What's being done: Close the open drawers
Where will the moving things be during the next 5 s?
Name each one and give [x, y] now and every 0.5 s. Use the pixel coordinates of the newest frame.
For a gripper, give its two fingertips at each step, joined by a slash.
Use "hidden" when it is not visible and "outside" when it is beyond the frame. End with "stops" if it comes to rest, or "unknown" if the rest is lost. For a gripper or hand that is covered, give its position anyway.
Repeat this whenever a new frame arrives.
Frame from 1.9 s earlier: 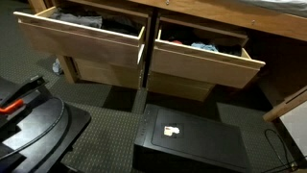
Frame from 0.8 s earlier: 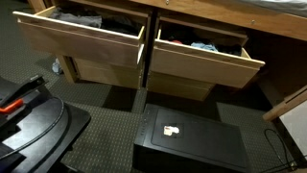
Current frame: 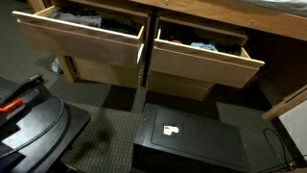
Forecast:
wooden drawer with blue and red clothes: [202, 56] [203, 55] [203, 55] [202, 55] [202, 55] [202, 55] [202, 55] [202, 55] [202, 53] [202, 52] [201, 50]
black robot gripper: outside outside outside [171, 12]/[181, 3] [170, 20]/[181, 12] [159, 42]/[169, 39] [160, 45]/[169, 42] [163, 62]/[167, 54] [161, 62]/[165, 54] [159, 61]/[164, 53] [162, 54]/[165, 47]

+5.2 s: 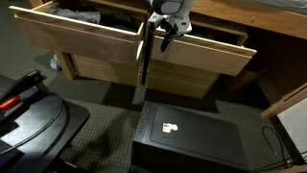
wooden drawer with blue and red clothes: [201, 49] [200, 48] [200, 46] [198, 39] [197, 36] stops
black robot gripper: [163, 51]/[166, 45] [162, 51]/[165, 45] [156, 46]/[160, 40] [148, 37]/[150, 32] [154, 35]/[156, 29] [162, 29]/[163, 23] [163, 26]/[162, 20] [164, 24]/[159, 17] [159, 17]/[152, 11] [156, 14]/[147, 9] [154, 26]/[143, 24]

